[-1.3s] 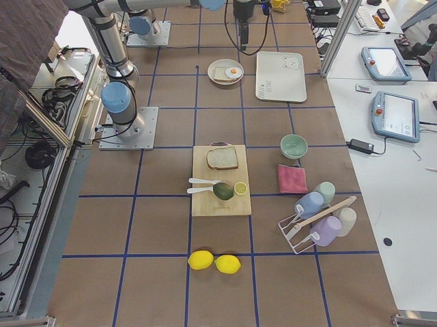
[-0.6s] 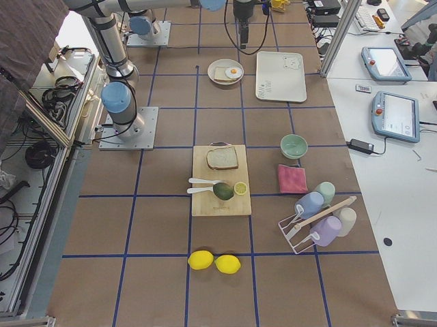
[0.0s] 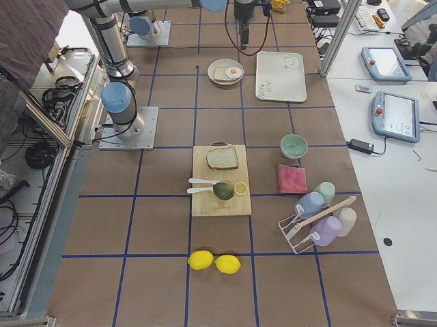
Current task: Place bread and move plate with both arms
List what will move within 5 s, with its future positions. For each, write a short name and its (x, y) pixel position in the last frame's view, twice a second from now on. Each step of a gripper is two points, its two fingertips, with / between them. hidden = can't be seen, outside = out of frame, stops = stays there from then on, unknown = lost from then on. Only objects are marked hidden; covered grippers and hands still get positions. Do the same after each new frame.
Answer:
robot's right gripper: (242, 35)/(243, 49) (242, 36)/(243, 50) (240, 40)/(242, 54) (240, 39)/(242, 53) (242, 59)/(243, 72) (241, 101)/(241, 112) (232, 133)/(233, 141) (228, 146)/(228, 151) (224, 146)/(224, 152) (222, 147)/(223, 152) (220, 149)/(221, 151)

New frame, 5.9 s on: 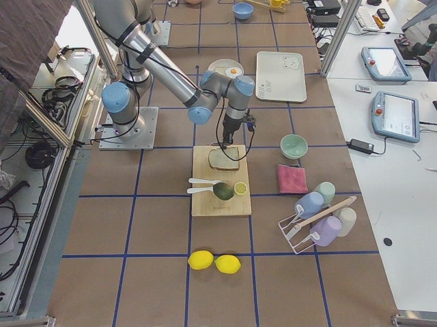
slice of bread: (224, 159) (230, 148) (234, 133) (234, 105) (233, 76) (231, 67) (228, 66) stops
robot's right gripper: (224, 149)/(224, 149) (229, 142)/(229, 142) (238, 126)/(238, 126) (245, 96)/(245, 96) (235, 63)/(235, 63) (225, 54)/(225, 54) (224, 56)/(224, 56) (224, 57)/(224, 57) (223, 59)/(223, 59) (226, 56)/(226, 58) (231, 46)/(231, 56)

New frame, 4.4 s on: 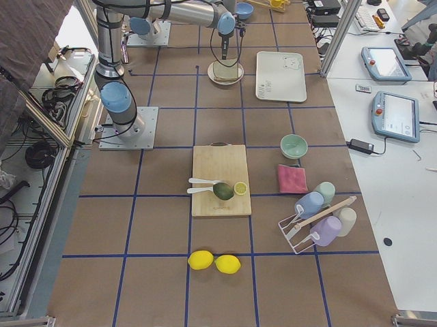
robot's left gripper: outside outside outside/(228, 0) outside/(229, 4) (231, 3)/(233, 11) (234, 20)/(235, 27) (233, 38)/(232, 43) (232, 48)/(232, 53) (229, 56)/(229, 60) (228, 58)/(228, 62) (228, 60)/(227, 60)
robot's right gripper: (225, 58)/(225, 59) (229, 46)/(229, 56) (243, 46)/(246, 59) (245, 34)/(248, 47) (246, 37)/(250, 50) stops

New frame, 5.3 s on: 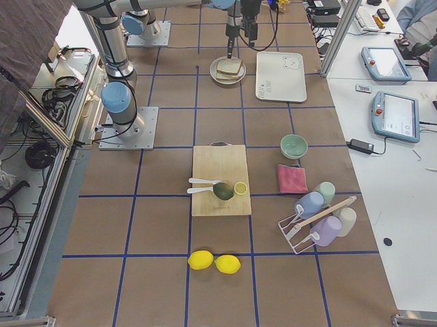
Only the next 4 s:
slice of bread: (229, 66) (244, 59) (259, 53) (272, 48) (275, 56) (279, 63) (281, 67) stops
round white plate with food: (227, 71) (243, 64) (258, 58) (272, 54) (277, 61) (281, 68) (283, 72) stops
robot's left gripper: (229, 58)/(229, 58) (237, 49)/(237, 49) (250, 42)/(250, 42) (271, 43)/(271, 43) (281, 54)/(281, 54) (280, 58)/(280, 58) (280, 47)/(282, 50) (270, 15)/(275, 22) outside

